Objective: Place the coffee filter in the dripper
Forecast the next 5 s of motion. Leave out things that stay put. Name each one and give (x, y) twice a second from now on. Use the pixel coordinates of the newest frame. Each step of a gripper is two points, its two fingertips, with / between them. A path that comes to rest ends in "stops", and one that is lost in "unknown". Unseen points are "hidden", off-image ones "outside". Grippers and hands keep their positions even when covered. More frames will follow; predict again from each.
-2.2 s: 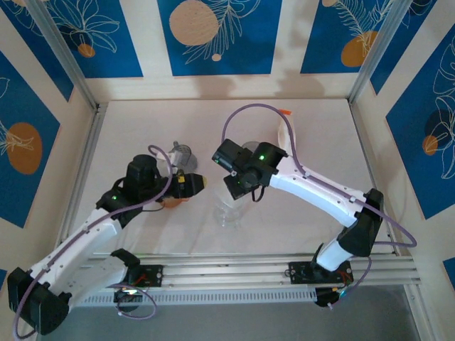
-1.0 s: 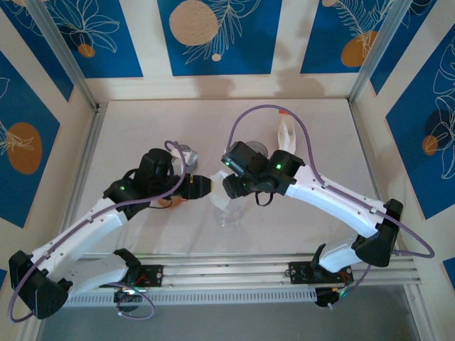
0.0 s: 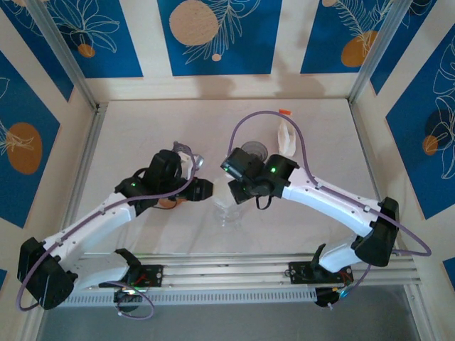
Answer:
robot's right gripper: (241, 187)/(242, 187) (240, 191)/(246, 188) (241, 186)/(249, 183) (244, 187)/(245, 186) (243, 189)/(243, 189) (243, 189)/(244, 189) (242, 190)/(243, 189) (238, 180)/(245, 177) (238, 179)/(240, 177) (232, 183)/(246, 176) (226, 193)/(241, 185)

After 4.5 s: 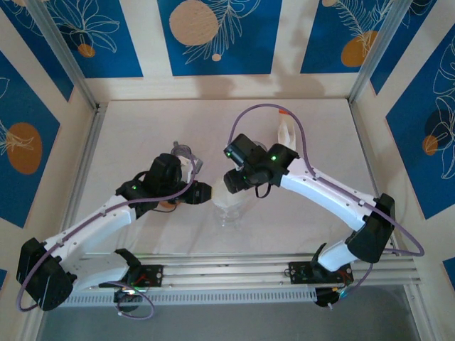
robot's left gripper: (208, 192)/(213, 193) (208, 192)/(214, 192) (208, 192)/(214, 193) (208, 193)/(214, 193) (208, 193)/(214, 194) (208, 193)/(214, 194) (207, 193)/(215, 194) (197, 178)/(213, 182) (165, 173)/(187, 179) (151, 179)/(175, 181) (149, 178)/(173, 180)
robot's right gripper: (232, 183)/(246, 176) (226, 193)/(241, 185) (228, 198)/(242, 191) (228, 201)/(242, 193) (228, 201)/(242, 193) (235, 191)/(250, 184) (241, 191)/(255, 185) (244, 185)/(261, 178) (250, 207)/(265, 199) (248, 233)/(261, 224) (245, 241)/(255, 232)

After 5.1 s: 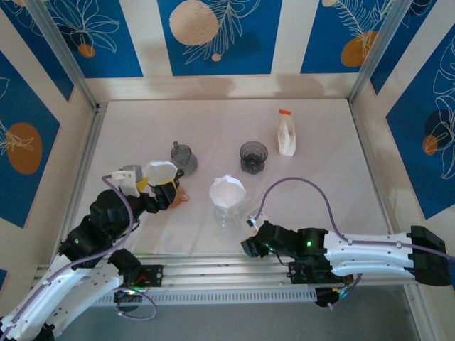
white paper coffee filter: (227, 191) (227, 191) (227, 191) (225, 188) (219, 178) (211, 165) (205, 156) (201, 153) stops
clear glass carafe with dripper: (228, 204) (228, 204) (228, 203) (226, 201) (220, 191) (213, 180) (207, 171) (204, 168) stops
robot's left gripper: (149, 178)/(173, 180) (149, 179)/(173, 180) (149, 179)/(174, 180) (150, 179)/(174, 180) (150, 179)/(174, 180) (150, 181)/(174, 183) (148, 181)/(173, 182) (151, 172)/(174, 173) (145, 146)/(159, 141) (149, 130)/(162, 126) (156, 134)/(170, 130)
robot's right gripper: (244, 241)/(254, 232) (238, 236)/(249, 228) (236, 230)/(246, 224) (233, 221)/(243, 216) (229, 214)/(239, 209) (225, 199)/(236, 196) (221, 182)/(232, 180) (220, 179)/(231, 178) (226, 181)/(239, 180) (230, 184)/(243, 183) (238, 184)/(251, 184)

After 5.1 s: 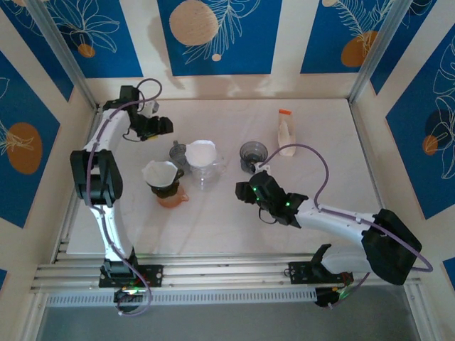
gray glass carafe: (182, 158) (182, 158) (182, 158) (182, 158) (182, 158) (182, 158) (182, 157) (180, 155) (167, 153) (144, 158) (126, 171)
robot's left gripper: (158, 136)/(172, 132) (167, 143)/(179, 140) (167, 141)/(179, 138) (165, 139)/(175, 139) (167, 141)/(175, 142) (169, 145)/(177, 146) (173, 150)/(177, 150) (173, 150)/(173, 150) (158, 147)/(158, 147) (134, 151)/(134, 151) (114, 166)/(114, 166)
robot's right gripper: (240, 185)/(253, 184) (246, 188)/(259, 188) (247, 187)/(260, 187) (248, 189)/(261, 189) (249, 187)/(263, 188) (250, 188)/(264, 189) (251, 187)/(264, 188) stops

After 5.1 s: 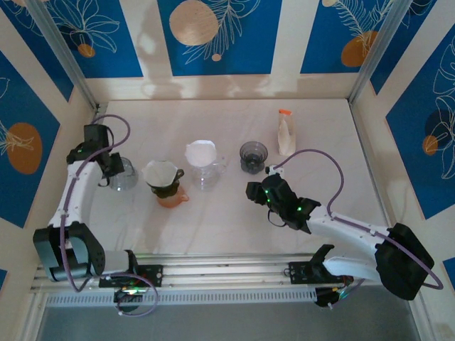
gray glass carafe: (123, 174) (138, 142) (181, 159) (222, 216) (229, 224) stops
gray translucent dripper: (253, 157) (253, 157) (253, 157) (253, 157) (253, 157) (253, 157) (253, 157) (253, 157) (257, 160) (259, 172) (241, 197)
robot's left gripper: (109, 170)/(110, 169) (107, 139)/(107, 139) (173, 146)/(173, 146) (212, 204)/(212, 204) (222, 212)/(222, 212) (214, 210)/(226, 218) (207, 172)/(231, 187) (176, 172)/(202, 186) (167, 173)/(194, 186) (165, 172)/(192, 186) (162, 172)/(189, 184)
robot's right gripper: (251, 184)/(264, 186) (253, 186)/(266, 187) (257, 185)/(270, 186) (263, 187)/(276, 188) (267, 187)/(280, 190) (266, 188)/(281, 191) (261, 159)/(275, 163) (262, 153)/(272, 156) (264, 154)/(265, 154) (274, 166)/(276, 166) (247, 197)/(249, 197)

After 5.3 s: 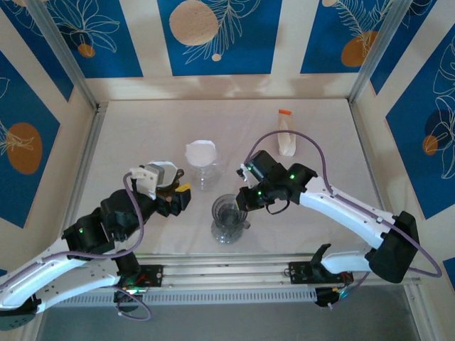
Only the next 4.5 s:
robot's left gripper: (162, 172)/(189, 184) (162, 173)/(190, 186) (162, 173)/(189, 185) (164, 172)/(191, 186) (170, 171)/(197, 185) stops
robot's right gripper: (240, 205)/(241, 204) (236, 208)/(238, 208) (232, 209)/(244, 205) (245, 185)/(261, 183) (276, 140)/(285, 142) (282, 125)/(289, 126) (285, 124)/(290, 124) (285, 127)/(291, 127) (286, 128)/(287, 128) (286, 128)/(287, 128)

